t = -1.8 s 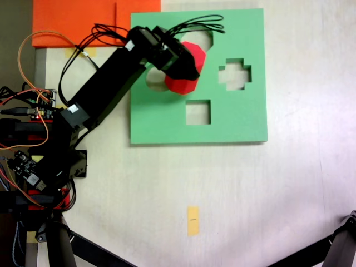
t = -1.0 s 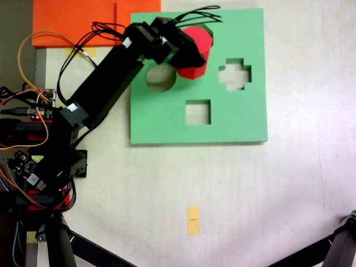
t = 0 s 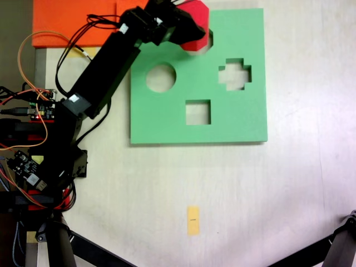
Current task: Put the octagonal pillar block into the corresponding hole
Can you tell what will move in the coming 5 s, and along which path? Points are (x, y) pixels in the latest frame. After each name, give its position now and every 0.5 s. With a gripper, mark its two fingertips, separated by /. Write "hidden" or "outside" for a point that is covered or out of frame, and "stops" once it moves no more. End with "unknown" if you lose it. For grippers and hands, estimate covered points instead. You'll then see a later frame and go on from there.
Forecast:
red octagonal pillar block: (193, 26) (193, 26) (197, 30) (199, 31) (198, 30) (198, 29) (200, 27) (198, 29) stops
black robot gripper: (204, 34)/(181, 30) (205, 34)/(181, 31) (209, 36)/(184, 33) (212, 37)/(187, 34) (211, 35)/(186, 33) (212, 34)/(186, 32) (215, 28)/(187, 29) stops

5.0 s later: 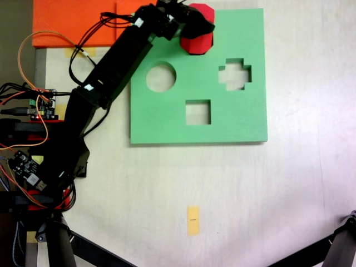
black robot gripper: (214, 28)/(185, 29) (214, 28)/(185, 29) (214, 28)/(185, 29) (214, 33)/(184, 32) (211, 41)/(183, 37) (211, 43)/(183, 38) (206, 46)/(182, 40) (185, 56)/(177, 48) (176, 65)/(170, 59) (174, 81)/(165, 77) (165, 126)/(150, 106)

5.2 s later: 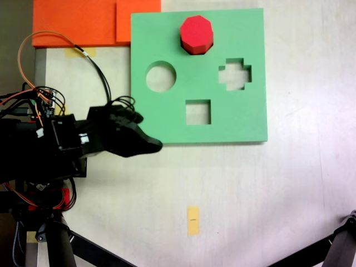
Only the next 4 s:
black robot gripper: (161, 146)/(142, 119) (174, 175)/(157, 164) (164, 167)/(159, 165) (162, 164)/(159, 163) stops

